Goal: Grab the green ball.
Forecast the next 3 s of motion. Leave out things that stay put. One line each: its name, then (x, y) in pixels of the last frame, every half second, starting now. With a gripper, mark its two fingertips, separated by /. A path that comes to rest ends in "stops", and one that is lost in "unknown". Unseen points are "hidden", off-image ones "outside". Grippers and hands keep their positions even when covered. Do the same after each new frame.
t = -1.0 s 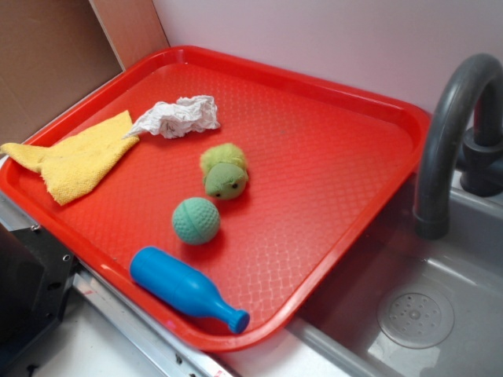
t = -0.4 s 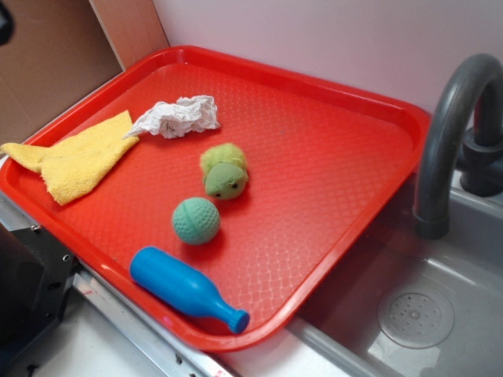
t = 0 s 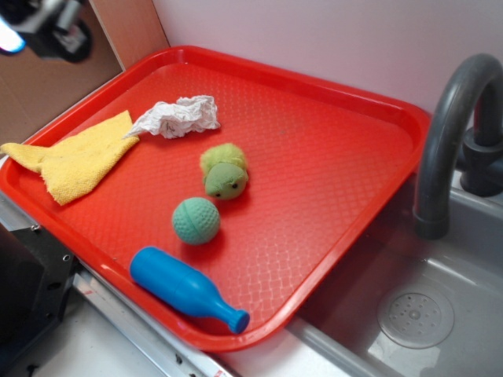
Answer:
green dimpled ball: (196, 221) (193, 221) (191, 222) (189, 222) (192, 223) (191, 212) (174, 151)
robot's right gripper: (26, 59)/(74, 66) (132, 126)/(178, 138) (188, 187)/(229, 212) (185, 220)/(226, 254) (191, 233)/(231, 270) (192, 238)/(222, 265) (180, 183)/(204, 196)

